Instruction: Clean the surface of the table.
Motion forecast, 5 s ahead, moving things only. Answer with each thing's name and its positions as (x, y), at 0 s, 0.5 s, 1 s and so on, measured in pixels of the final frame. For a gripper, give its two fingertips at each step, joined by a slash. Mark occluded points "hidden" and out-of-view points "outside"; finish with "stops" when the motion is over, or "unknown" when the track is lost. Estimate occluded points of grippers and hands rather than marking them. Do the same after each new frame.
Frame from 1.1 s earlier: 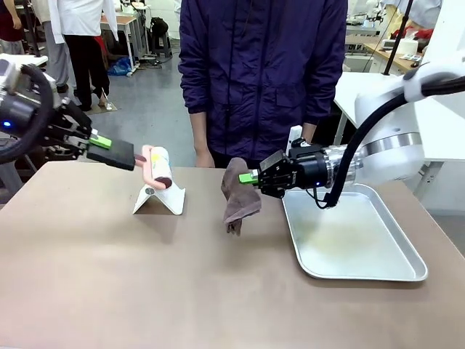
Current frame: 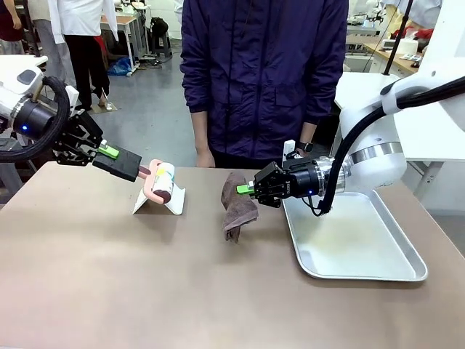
pink lint roller with black handle: (139, 172) (144, 166) (159, 165) (166, 168) (166, 176) (165, 183) stops
brown cloth: (238, 206) (229, 208) (223, 217) (234, 217) (242, 217) (243, 217) (243, 217) (244, 219) stops
robot's left gripper: (118, 157)/(115, 164) (123, 148)/(119, 154) (144, 147)/(139, 152) (157, 151)/(151, 155) (155, 158)/(149, 162) (154, 164)/(148, 167) (156, 163)/(146, 169) (158, 161)/(142, 171) (156, 150)/(131, 167) (139, 130)/(116, 151) (70, 129)/(69, 159)
robot's right gripper: (238, 195)/(237, 192) (227, 198)/(226, 195) (221, 205)/(220, 203) (243, 210)/(241, 209) (252, 212)/(250, 211) (251, 212)/(248, 210) (250, 213)/(248, 212) (253, 216)/(245, 210) (260, 216)/(242, 201) (270, 198)/(246, 185) (275, 189)/(263, 161)

